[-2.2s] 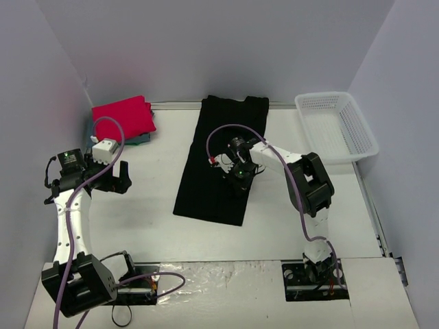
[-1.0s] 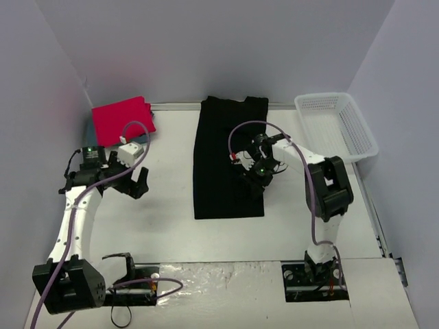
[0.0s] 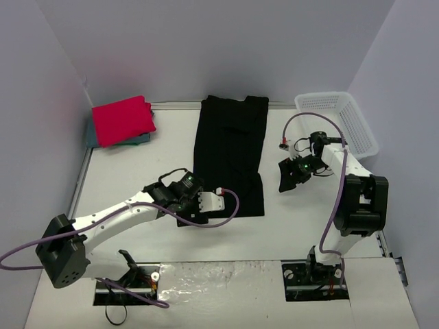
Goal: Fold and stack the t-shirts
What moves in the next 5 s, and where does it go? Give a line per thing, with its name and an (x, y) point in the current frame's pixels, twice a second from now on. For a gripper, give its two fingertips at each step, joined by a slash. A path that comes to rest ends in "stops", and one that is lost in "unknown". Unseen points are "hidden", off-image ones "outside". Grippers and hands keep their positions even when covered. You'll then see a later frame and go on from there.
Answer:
left gripper: (178, 225)/(207, 221) (188, 231)/(216, 229) (190, 232)/(218, 230) (191, 229)/(219, 226) (190, 226)/(217, 223) (188, 221)/(208, 218) (188, 213)/(194, 211) (190, 209)/(195, 207) stops
right gripper: (281, 192)/(280, 164) (281, 192)/(279, 164) (281, 193)/(279, 164) (282, 193)/(279, 164) (282, 193)/(279, 165) (280, 194)/(276, 167) (273, 196)/(268, 170) (265, 208)/(259, 190) (259, 217)/(247, 207) (256, 220)/(239, 214) (256, 222)/(242, 217)

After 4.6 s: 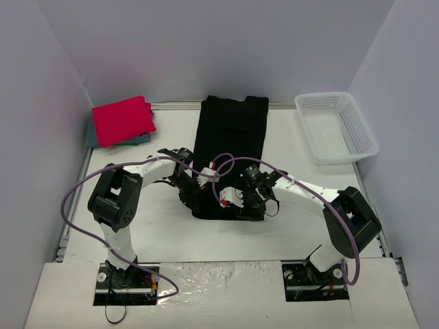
black t-shirt: (228, 160) (228, 160) (228, 160) (230, 164) (230, 166) (230, 166) (231, 160) (232, 154) (233, 151) (233, 147) (233, 145)
left gripper: (190, 208)/(194, 206) (190, 208)/(194, 206) (189, 208)/(193, 206) (187, 210)/(191, 208) (187, 210)/(191, 208) (186, 210)/(191, 208) (184, 203)/(189, 202) (186, 189)/(191, 188) (190, 170)/(195, 169) (194, 152)/(198, 151) (196, 148)/(200, 147)
right gripper: (255, 221)/(238, 215) (256, 221)/(243, 217) (253, 216)/(248, 214) (256, 221)/(251, 219) (259, 221)/(255, 219) (262, 218)/(258, 216) (263, 206)/(259, 205) (264, 193)/(260, 191) (267, 176)/(262, 174) (269, 157)/(265, 155) (268, 149)/(264, 147)

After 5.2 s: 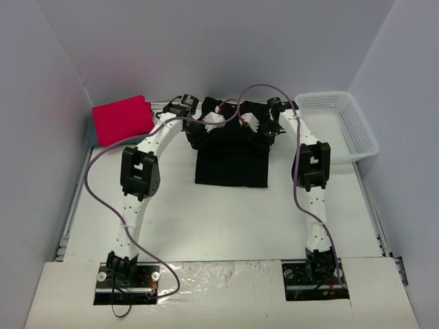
left gripper: (196, 149)/(200, 148) (193, 146)/(207, 140) (190, 167)/(212, 159) (187, 193)/(214, 186) (186, 207)/(214, 204) (188, 204)/(214, 201) (192, 195)/(211, 192) (195, 189)/(201, 188) (193, 189)/(198, 188) (190, 189)/(195, 188) (189, 191)/(194, 189)
right gripper: (265, 149)/(261, 147) (270, 134)/(255, 124) (273, 146)/(255, 129) (275, 167)/(258, 147) (277, 179)/(260, 159) (277, 183)/(260, 163) (276, 183)/(260, 163) (276, 186)/(259, 167) (273, 194)/(255, 179) (271, 203)/(252, 192) (269, 204)/(250, 195)

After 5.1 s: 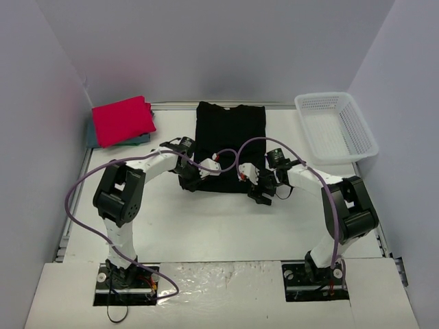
black t-shirt: (228, 149) (228, 149) (228, 149) (229, 151) (231, 159) (230, 174) (230, 175) (231, 173) (231, 167) stops
left gripper: (189, 191)/(194, 190) (189, 192)/(194, 191) (189, 192)/(193, 191) (189, 193)/(193, 192) (185, 194)/(190, 192) (184, 201)/(189, 199) (183, 195)/(188, 194) (187, 170)/(191, 169) (188, 155)/(193, 152) (181, 144)/(198, 130) (181, 163)/(188, 139)
right gripper: (269, 204)/(250, 195) (270, 201)/(250, 193) (266, 195)/(251, 187) (266, 193)/(259, 190) (269, 194)/(265, 192) (274, 201)/(269, 199) (272, 191)/(267, 189) (271, 169)/(267, 167) (268, 151)/(263, 149) (270, 150)/(256, 137) (249, 175)/(228, 166)

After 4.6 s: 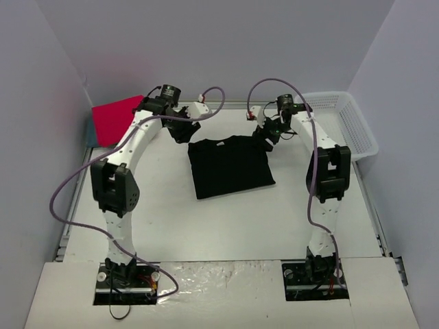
left gripper: (180, 143)/(199, 126) (181, 168)/(186, 142) (170, 165)/(160, 138) (169, 159)/(150, 135) (170, 158)/(151, 135) (172, 158)/(152, 136) (177, 161)/(160, 142) (184, 160)/(169, 142) (189, 157)/(176, 139) (193, 154)/(183, 136) (196, 153)/(189, 138)
right gripper: (270, 150)/(255, 135) (244, 181)/(222, 173) (224, 198)/(198, 195) (207, 204)/(181, 204) (202, 199)/(178, 198) (197, 194)/(176, 192) (196, 192)/(177, 190) (195, 186)/(183, 185) (197, 182)/(189, 181) (200, 182)/(192, 181) (202, 182)/(193, 181)

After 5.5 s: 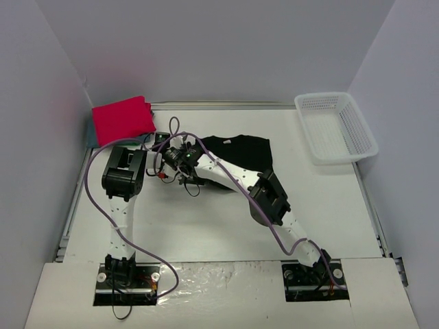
black t-shirt: (233, 163) (237, 162) (237, 162) (220, 156) (207, 148) (201, 143) (192, 135) (174, 123) (152, 114) (152, 112) (150, 110)
left gripper: (198, 152)/(194, 142) (200, 156)/(198, 151) (200, 154)/(198, 150) (190, 148)/(191, 145) (181, 135)/(184, 133) (177, 129)/(181, 127) (171, 119)/(175, 117) (154, 107)/(158, 105) (136, 98)/(140, 96) (136, 96)/(140, 94) (132, 94)/(136, 93)
right gripper: (204, 184)/(193, 182) (204, 200)/(176, 199) (242, 203)/(214, 197) (264, 195)/(246, 177) (266, 197)/(251, 175) (265, 200)/(250, 177) (264, 202)/(250, 179) stops

